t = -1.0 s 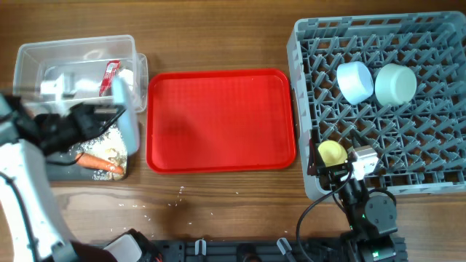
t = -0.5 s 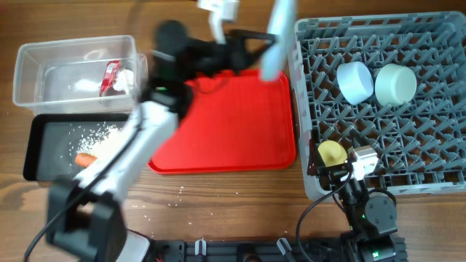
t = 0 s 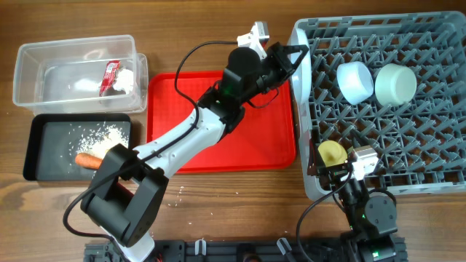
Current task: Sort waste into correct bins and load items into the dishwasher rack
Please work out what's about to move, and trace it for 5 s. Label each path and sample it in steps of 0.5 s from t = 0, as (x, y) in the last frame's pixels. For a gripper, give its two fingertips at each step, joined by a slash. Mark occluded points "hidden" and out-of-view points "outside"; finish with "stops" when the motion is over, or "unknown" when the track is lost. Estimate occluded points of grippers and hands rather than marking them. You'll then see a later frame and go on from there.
light blue plate: (301, 66) (307, 72) (311, 87) (313, 99) stops
robot's left gripper: (307, 49)/(307, 49) (316, 45)/(316, 45) (291, 69)/(316, 57) (182, 92)/(219, 86) (135, 101)/(179, 100) (115, 135)/(154, 133) (120, 140)/(157, 137) stops

